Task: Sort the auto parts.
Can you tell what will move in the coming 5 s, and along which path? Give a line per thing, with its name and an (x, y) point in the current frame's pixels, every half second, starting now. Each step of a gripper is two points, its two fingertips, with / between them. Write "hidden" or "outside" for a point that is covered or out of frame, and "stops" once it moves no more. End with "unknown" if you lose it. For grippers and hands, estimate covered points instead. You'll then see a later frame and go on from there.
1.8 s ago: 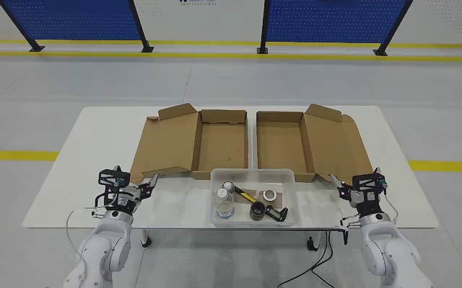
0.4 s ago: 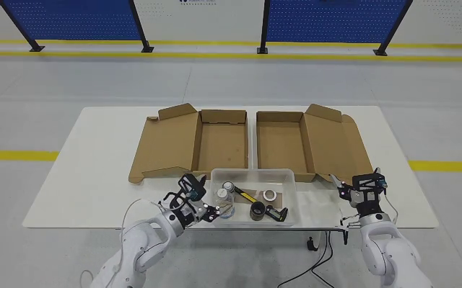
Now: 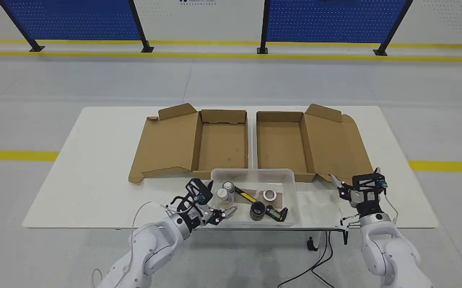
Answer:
clear water bottle: (224, 204) (226, 204) (224, 202) (227, 192) (230, 180) (229, 138) (223, 140) (219, 141) stops
robot's left gripper: (210, 183)/(237, 213) (222, 187)/(234, 201) (226, 183)/(230, 187) (232, 170)/(237, 175) (235, 155)/(240, 160) (230, 115)/(236, 118) (223, 114)/(228, 116) (219, 118)/(230, 122) (206, 106)/(242, 122) (210, 136)/(244, 165) (219, 169)/(246, 202)

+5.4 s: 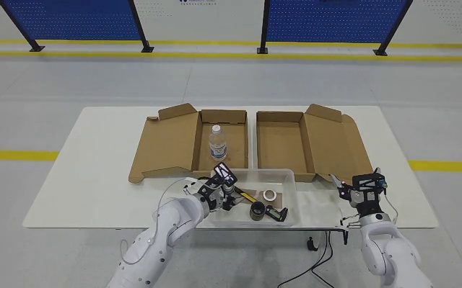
small dark spray can: (228, 192) (228, 192) (228, 192) (229, 192) (229, 193) (229, 194) (231, 184) (226, 166) (215, 155) (208, 155) (204, 158)
robot's left gripper: (221, 175)/(244, 204) (225, 179)/(243, 202) (229, 178)/(247, 200) (225, 176)/(245, 201) (228, 185)/(241, 201) (228, 187)/(239, 200) (230, 172)/(242, 185) (226, 160)/(239, 173) (210, 137)/(224, 146) (204, 144)/(217, 152) (197, 146)/(220, 161)

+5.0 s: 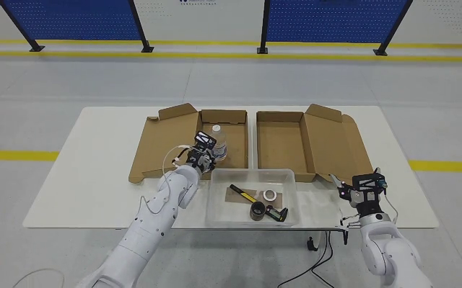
black cylindrical part: (258, 211) (258, 211) (258, 211) (258, 211) (258, 211) (257, 211) (257, 211) (260, 207) (263, 203) (266, 200) (269, 204)
robot's left gripper: (197, 146)/(220, 161) (201, 133)/(234, 155) (230, 178)/(259, 210) (231, 182)/(260, 215) (234, 186)/(267, 211) (243, 197)/(261, 210) (244, 203)/(258, 212) (248, 207)/(259, 214) (253, 205)/(255, 206) (259, 195)/(262, 197) (260, 199)/(263, 201)

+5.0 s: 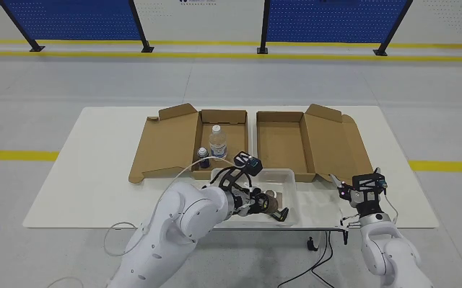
black cylindrical part: (269, 204) (261, 180) (247, 154) (238, 158) stops
robot's left gripper: (260, 199)/(263, 201) (255, 176)/(258, 178) (238, 149)/(241, 150) (233, 158)/(235, 159) (229, 158)/(238, 161) (232, 143)/(254, 151) (204, 144)/(245, 160) (154, 166)/(202, 180) (131, 180)/(181, 188) stops
robot's right gripper: (330, 176)/(376, 170) (330, 176)/(376, 170) (330, 176)/(376, 170) (330, 176)/(376, 170) (330, 176)/(376, 170) (330, 176)/(376, 170) (330, 176)/(376, 170) (330, 176)/(376, 170) (330, 173)/(377, 167) (305, 145)/(349, 129) (279, 193)/(305, 159)

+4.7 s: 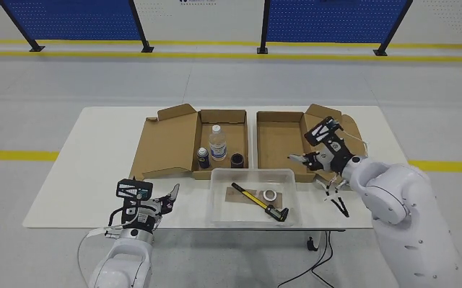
yellow and black caliper: (262, 204) (262, 204) (262, 204) (262, 204) (262, 204) (262, 204) (262, 204) (261, 204) (257, 200) (257, 188) (256, 168)
robot's right gripper: (288, 158)/(326, 131) (273, 203)/(298, 169) (272, 203)/(297, 169) (264, 216)/(285, 182) (264, 218)/(278, 199) (265, 217)/(275, 204) (265, 216)/(274, 205) (266, 218)/(275, 207) (263, 213)/(268, 206) (263, 203)/(270, 196) (254, 185)/(259, 181)

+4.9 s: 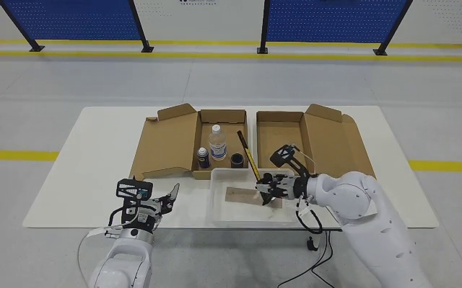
yellow and black caliper: (256, 171) (257, 157) (282, 125) (294, 132) (293, 141) (290, 149) stops
robot's right gripper: (257, 188)/(263, 183) (252, 175)/(255, 174) (278, 137)/(285, 134) (294, 145)/(302, 145) (285, 147)/(308, 146) (267, 159)/(299, 139) (256, 198)/(284, 171) (252, 214)/(277, 187) (251, 213)/(274, 187) (249, 218)/(271, 192) (244, 225)/(264, 197)

